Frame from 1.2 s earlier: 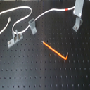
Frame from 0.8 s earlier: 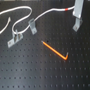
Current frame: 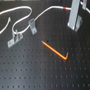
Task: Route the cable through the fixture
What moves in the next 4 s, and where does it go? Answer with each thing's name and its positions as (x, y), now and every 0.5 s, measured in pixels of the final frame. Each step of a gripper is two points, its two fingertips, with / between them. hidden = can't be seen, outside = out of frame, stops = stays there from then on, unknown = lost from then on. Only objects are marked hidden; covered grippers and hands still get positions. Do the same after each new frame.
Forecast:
white cable with red band: (34, 21) (34, 20) (34, 20) (35, 20) (35, 20) (35, 19) (35, 19) stops
robot gripper: (84, 9)/(85, 8) (81, 12)/(82, 11) (80, 13)/(81, 12) (79, 13)/(80, 12) (78, 13)/(79, 12) (77, 13)/(78, 11) (74, 14)/(76, 13) (73, 15)/(75, 14) (72, 17)/(73, 15)

